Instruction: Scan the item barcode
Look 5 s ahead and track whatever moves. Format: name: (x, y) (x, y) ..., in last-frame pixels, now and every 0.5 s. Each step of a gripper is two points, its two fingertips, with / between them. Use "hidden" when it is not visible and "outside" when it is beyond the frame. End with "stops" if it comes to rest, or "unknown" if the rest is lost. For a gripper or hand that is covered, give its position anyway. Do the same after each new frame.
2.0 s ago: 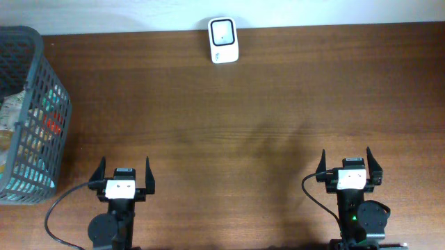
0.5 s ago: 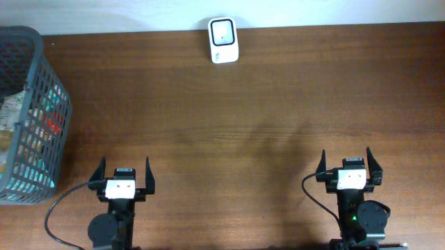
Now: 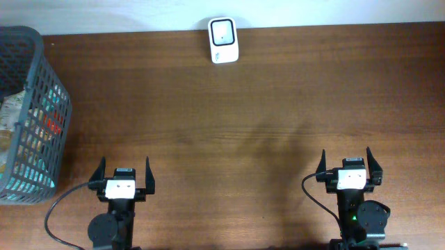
white tube with gold cap: (9, 119) (9, 119) (9, 119) (9, 119) (9, 119) hidden hidden (9, 119) (9, 119) (8, 117) (21, 103)
robot's left gripper: (105, 158)/(145, 159) (105, 158)/(145, 159) (105, 158)/(145, 159) (105, 158)/(145, 159) (104, 150)/(146, 153) (77, 88)/(128, 98) (58, 44)/(109, 52) outside outside/(7, 110) (12, 119)/(13, 119) outside

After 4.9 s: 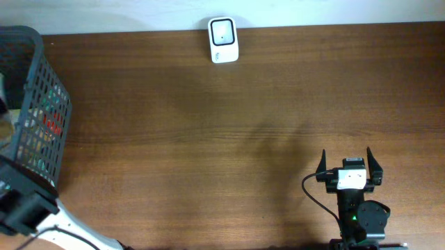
white tube with gold cap: (1, 106) (99, 95) (183, 111) (197, 125) (200, 129) stops
robot's left gripper: outside (68, 64)/(69, 64) (190, 117)/(190, 117) (130, 77)/(161, 69) outside outside/(11, 132) outside/(32, 143) (7, 138)/(39, 135) (22, 138)/(38, 138) (4, 120)/(6, 120) outside

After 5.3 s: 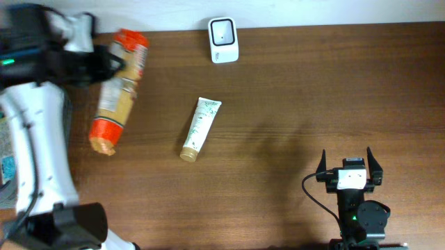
orange spaghetti packet: (119, 92) (226, 127) (242, 143) (245, 146) stops
pale yellow snack bag: (18, 146) (18, 146) (18, 146) (18, 146) (18, 146) (18, 146) (17, 145) (7, 112) (70, 117) (151, 134) (168, 137)
small green box: hidden hidden hidden hidden hidden hidden (4, 101) (19, 104) (22, 104) (22, 104) hidden
robot's left gripper: (124, 65)/(126, 64) (236, 122)/(235, 124) (260, 124)/(244, 151) (81, 26)/(123, 32) outside outside/(17, 132) (14, 142)/(14, 142) outside (118, 100)/(118, 100) (142, 108)/(171, 103) (4, 80)/(42, 64)

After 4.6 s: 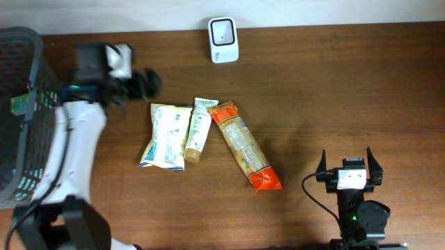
small teal tissue pack: (51, 98) (47, 98) (44, 97) (44, 97) (44, 97) (44, 97) (42, 105) hidden hidden (166, 101) (171, 110)
mint green wipes pouch: (40, 176) (39, 174) (38, 172) (38, 172) hidden hidden hidden hidden hidden (33, 170) (33, 168)
small green box: (22, 104) hidden hidden (14, 103) hidden hidden hidden (9, 103) stops
robot's left gripper: (121, 79)/(153, 74) (5, 78)/(40, 63) (7, 72)/(40, 58) outside outside/(9, 60) (27, 101)/(46, 88) (38, 121)/(54, 109) (6, 84)/(6, 84) (71, 61)/(71, 61) (158, 110)/(182, 109) outside

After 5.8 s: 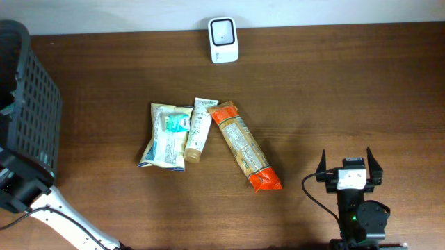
mint green wipes pouch: (32, 165) (31, 165) (31, 165) (31, 165) (31, 165) (26, 149) (36, 78) (118, 106) (184, 128) stops
robot's left gripper: outside/(12, 96) (8, 111)/(8, 111) outside outside (2, 177)/(24, 147) (18, 160)/(18, 160) (34, 66)/(34, 66) (167, 110)/(193, 113) outside outside/(11, 83) outside

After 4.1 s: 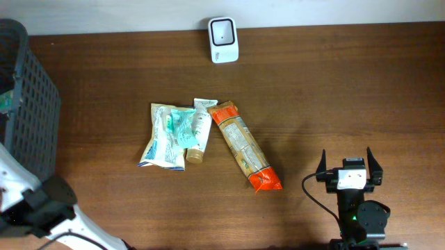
robot's left gripper: outside outside/(13, 90) outside/(1, 81) outside/(23, 100) (1, 106)/(10, 101) outside outside/(4, 78) outside outside outside outside/(3, 92)

